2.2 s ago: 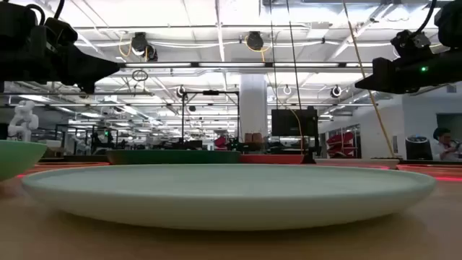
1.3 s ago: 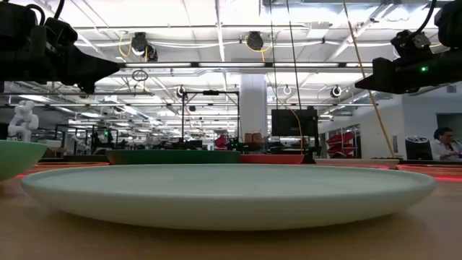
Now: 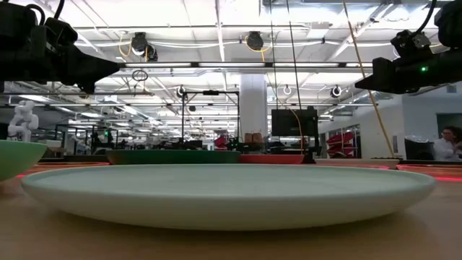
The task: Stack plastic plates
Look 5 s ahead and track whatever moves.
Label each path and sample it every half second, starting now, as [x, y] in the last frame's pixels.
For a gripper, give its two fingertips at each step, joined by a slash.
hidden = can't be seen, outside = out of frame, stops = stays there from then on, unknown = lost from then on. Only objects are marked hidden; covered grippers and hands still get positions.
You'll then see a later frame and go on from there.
robot's left gripper: [118, 68]/[117, 66] [118, 68]/[117, 66] [118, 68]/[117, 66] [110, 24]/[108, 21] [105, 13]/[103, 9] [104, 8]/[101, 4] [106, 8]/[104, 4] [106, 16]/[104, 12] [106, 17]/[104, 13] [107, 18]/[105, 14] [107, 22]/[106, 18]
robot's right gripper: [358, 92]/[358, 92] [358, 93]/[358, 93] [348, 81]/[348, 81] [345, 50]/[345, 50] [307, 43]/[307, 44] [258, 54]/[259, 54] [222, 80]/[222, 80] [230, 131]/[231, 131] [210, 112]/[218, 119] [190, 98]/[202, 108] [238, 138]/[252, 139]

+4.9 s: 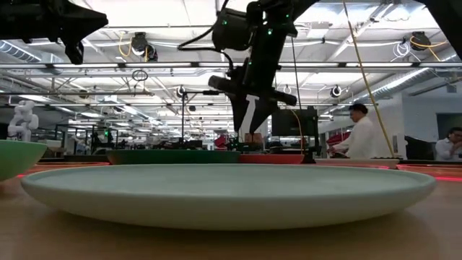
large pale mint flat plate: [228, 196] [228, 196] [228, 196] [228, 196] [228, 196] [231, 197] [235, 199] stops
dark green deep plate: [173, 158] [173, 158] [168, 158] [169, 152] [170, 145] [183, 120] [200, 92] [214, 99] [226, 160] [220, 160] [220, 160]
robot's right gripper: [239, 133]/[253, 135] [232, 160]/[246, 161] [225, 168]/[236, 169] [227, 167]/[230, 167] [227, 138]/[229, 138] [233, 92]/[234, 92] [246, 93]/[246, 94] [253, 131]/[254, 132] [255, 136]/[257, 139] [252, 125]/[257, 131] [243, 114]/[245, 117]

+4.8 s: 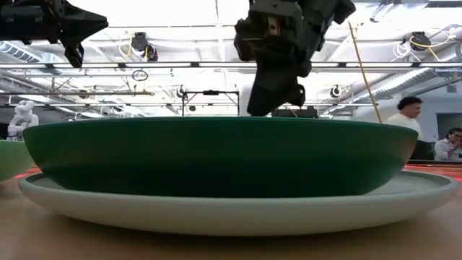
large pale mint flat plate: [238, 199] [238, 199] [238, 199] [238, 199] [238, 199] [224, 196] [183, 184] [181, 176] stops
dark green deep plate: [220, 160] [220, 160] [220, 160] [217, 160] [223, 162] [212, 162] [178, 159] [180, 158] [186, 158] stops
robot's left gripper: [108, 24]/[106, 20] [108, 23]/[106, 19] [108, 23]/[106, 19] [108, 23]/[106, 19] [107, 22]/[106, 18] [107, 21]/[105, 16] [107, 20]/[105, 16] [107, 21]/[105, 16] [106, 21]/[104, 17] [116, 13]/[114, 8] [137, 12]/[135, 7]
robot's right gripper: [247, 112]/[249, 118] [217, 110]/[217, 110] [228, 140]/[228, 140] [235, 171]/[235, 171] [243, 174]/[243, 174] [235, 199]/[235, 199] [213, 186]/[213, 186] [203, 167]/[203, 167] [207, 114]/[207, 114] [232, 74]/[232, 74] [270, 34]/[270, 34]

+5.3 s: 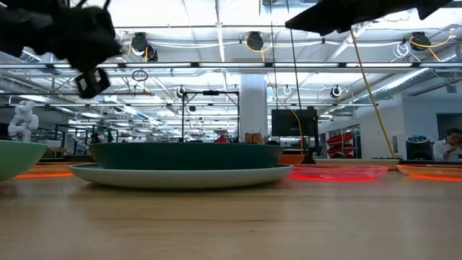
robot's left gripper: [121, 55]/[120, 49] [0, 104]/outside outside outside [11, 128]/[6, 127] [41, 126]/[22, 124] [52, 121]/[34, 118] [52, 128]/[35, 126] [48, 136]/[29, 136] [37, 158]/[14, 160] [28, 161]/[2, 163]

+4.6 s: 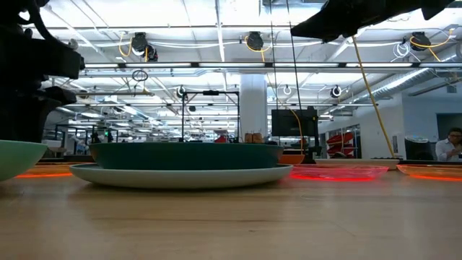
light green deep plate: [18, 158] [14, 157] [18, 149] [36, 60] [143, 70] [180, 107] [181, 132] [180, 146] stops
robot's left gripper: [33, 161]/[9, 163] [26, 161]/[0, 163] [7, 160]/[5, 160] [44, 69]/[43, 69] [140, 64]/[140, 64] [159, 94]/[160, 94] [160, 97]/[164, 95] [174, 80]/[171, 80] [175, 93]/[169, 93] [167, 69]/[163, 67] [149, 50]/[144, 48]
robot's right gripper: [291, 31]/[291, 31] [291, 31]/[291, 31] [291, 31]/[291, 31] [291, 31]/[291, 31] [290, 29]/[290, 29] [290, 29]/[290, 29] [291, 30]/[290, 30] [294, 54]/[294, 54] [288, 92]/[288, 92] [263, 90]/[263, 90] [239, 90]/[239, 90]

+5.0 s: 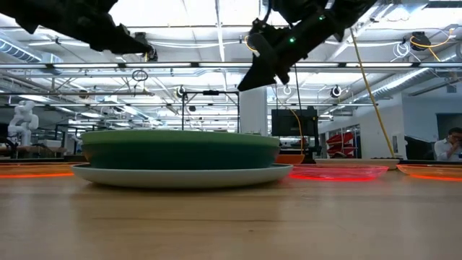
opaque red-orange plate: [264, 160] [264, 160] [264, 160] [264, 160] [264, 160] [264, 160] [260, 159] [255, 149] [239, 119] [213, 95] [199, 118]
robot's left gripper: [149, 50]/[144, 48] [146, 60]/[141, 58] [148, 62]/[145, 60] [147, 63]/[145, 60] [145, 69]/[142, 67] [145, 69]/[142, 67] [147, 64]/[145, 62] [147, 64]/[145, 61] [149, 59]/[147, 56] stops
robot's right gripper: [239, 90]/[239, 90] [246, 107]/[246, 107] [282, 131]/[286, 132] [299, 135]/[310, 136] [302, 149]/[313, 149] [296, 163]/[307, 163] [295, 163]/[300, 163] [294, 157]/[294, 157] [274, 114]/[274, 114] [247, 113]/[247, 113] [234, 124]/[234, 124]

